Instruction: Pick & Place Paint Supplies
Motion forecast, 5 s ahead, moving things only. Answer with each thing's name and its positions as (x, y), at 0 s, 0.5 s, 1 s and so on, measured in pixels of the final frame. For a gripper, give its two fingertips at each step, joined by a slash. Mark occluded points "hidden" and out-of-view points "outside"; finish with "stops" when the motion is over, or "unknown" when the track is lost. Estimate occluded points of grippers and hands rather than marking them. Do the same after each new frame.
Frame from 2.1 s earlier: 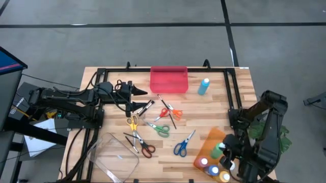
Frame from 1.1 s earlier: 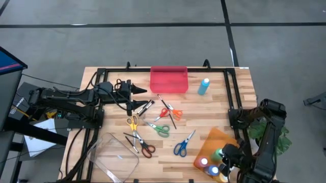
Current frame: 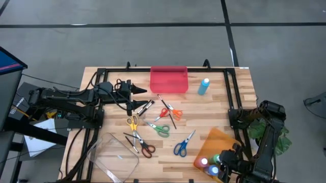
light blue paint bottle: (204, 87) (204, 87) (204, 87) (204, 87) (204, 87) (204, 87) (204, 87) (204, 90) (208, 110) (212, 133) (211, 145)
robot's right gripper: (217, 162)/(220, 156) (218, 159)/(222, 152) (208, 120)/(214, 115) (205, 84)/(213, 82) (202, 82)/(209, 79) (201, 82)/(208, 80) (202, 82)/(205, 81) (204, 80)/(207, 79) (213, 102)/(216, 100) (216, 129)/(220, 127) (215, 139)/(219, 137)

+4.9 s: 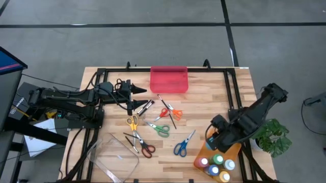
light blue paint bottle: (212, 144) (209, 149) (208, 151) stops
robot's left gripper: (147, 91)/(148, 101) (147, 91)/(148, 101) (147, 91)/(148, 101) (147, 92)/(148, 102) (147, 92)/(148, 101) (147, 92)/(148, 101) (147, 92)/(148, 101) (142, 88)/(142, 97) (116, 86)/(115, 87) (109, 87)/(109, 87) (117, 85)/(117, 85)
robot's right gripper: (215, 138)/(219, 136) (212, 144)/(216, 142) (210, 147)/(213, 144) (209, 148)/(212, 146) (209, 150)/(212, 147) (207, 151)/(211, 147) (206, 153)/(211, 148) (204, 148)/(210, 142) (206, 120)/(210, 113) (228, 84)/(228, 84) (234, 93)/(234, 93)

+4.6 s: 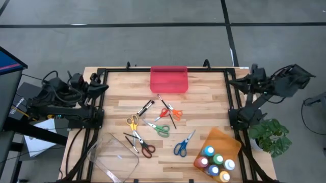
robot's left gripper: (110, 86)/(110, 86) (118, 85)/(118, 85) (128, 87)/(128, 87) (138, 91)/(138, 91) (146, 95)/(146, 95) (145, 95)/(145, 95) (146, 97)/(148, 98) (146, 100)/(152, 104) (147, 105)/(153, 109) (148, 110)/(151, 113) (150, 111)/(150, 111)
robot's right gripper: (229, 82)/(229, 82) (237, 94)/(237, 94) (227, 115)/(227, 115) (218, 129)/(218, 129) (217, 134)/(217, 134) (214, 131)/(214, 131) stops

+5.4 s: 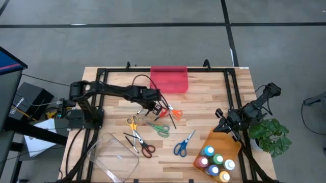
thick black paintbrush: (152, 107) (159, 94) (162, 74) (158, 73) (160, 77) (161, 80) (164, 83) stops
robot's left gripper: (153, 106)/(154, 106) (162, 94)/(162, 95) (162, 75)/(163, 76) (159, 73)/(159, 73) (160, 75)/(161, 76) (159, 78)/(161, 78) (160, 78)/(163, 79) (153, 78)/(159, 82) (138, 98)/(142, 103) (141, 123)/(142, 131) (144, 133)/(143, 140)

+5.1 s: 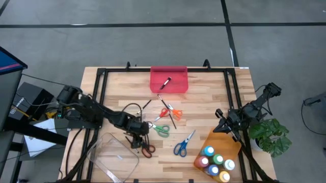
long thin black paintbrush: (133, 136) (133, 136) (133, 136) (134, 136) (137, 137) (139, 137) (149, 115) (152, 107) (155, 99) (159, 85) (162, 70)
robot's left gripper: (143, 134)/(143, 141) (144, 136)/(143, 142) (144, 138)/(143, 143) (144, 141)/(144, 142) (145, 141)/(145, 141) (152, 132)/(152, 132) (157, 98)/(157, 98) (151, 91)/(151, 91) (155, 91)/(155, 91) (155, 70)/(155, 70) (164, 56)/(164, 56)

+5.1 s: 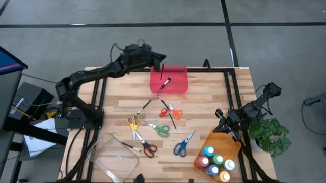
long thin black paintbrush: (163, 68) (163, 73) (162, 79) (162, 82) stops
robot's left gripper: (166, 57)/(166, 57) (170, 68)/(170, 68) (169, 73)/(169, 73) (169, 75)/(169, 75) (168, 74)/(171, 76) (161, 83)/(165, 90) (149, 109)/(150, 116) (147, 135)/(145, 142) (145, 146)/(143, 152) (143, 152)/(143, 152) (141, 152)/(141, 152)

